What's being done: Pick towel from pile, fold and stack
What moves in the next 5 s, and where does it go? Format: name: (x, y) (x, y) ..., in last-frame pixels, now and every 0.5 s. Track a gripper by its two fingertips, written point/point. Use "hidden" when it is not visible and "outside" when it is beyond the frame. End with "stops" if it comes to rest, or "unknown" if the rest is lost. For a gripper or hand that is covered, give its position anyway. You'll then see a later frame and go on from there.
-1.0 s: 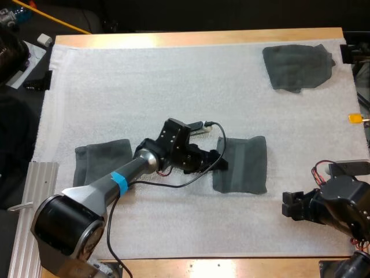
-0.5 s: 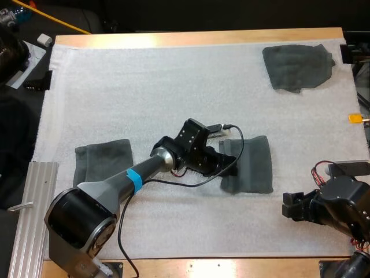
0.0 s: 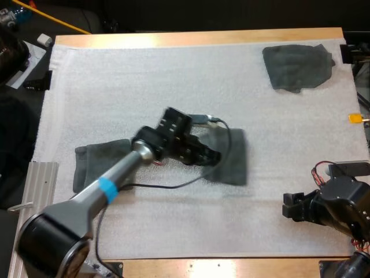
folded dark grey towel: (223, 156) (162, 154) (123, 155) (117, 157) (113, 157) stops
left gripper: (221, 158)/(219, 160) (169, 156)/(167, 158) (135, 155)/(133, 157) (126, 156)/(124, 158) (119, 157)/(118, 159) (121, 156)/(114, 161) (124, 157)/(115, 165) (126, 159)/(119, 168) (124, 147)/(119, 155) (125, 133)/(117, 141) (128, 138)/(123, 146)

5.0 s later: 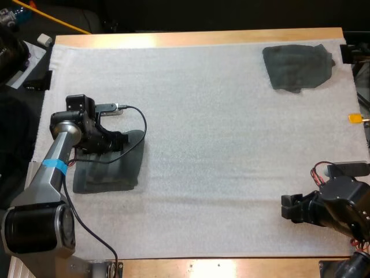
left gripper: (128, 138)/(123, 146) (122, 139)/(114, 145) (115, 139)/(106, 145) (112, 144)/(102, 149) (115, 156)/(104, 159) (114, 169)/(102, 165) (104, 188)/(96, 176) (78, 216)/(94, 213) (58, 236)/(94, 242) (66, 226)/(100, 231) (78, 200)/(109, 205)
right gripper: (282, 200)/(282, 212) (278, 194)/(279, 208) (273, 188)/(275, 204) (270, 174)/(271, 189) (292, 150)/(286, 161) (333, 143)/(323, 154) (349, 152)/(338, 170) outside outside (363, 200)/(349, 235) (345, 189)/(331, 218)

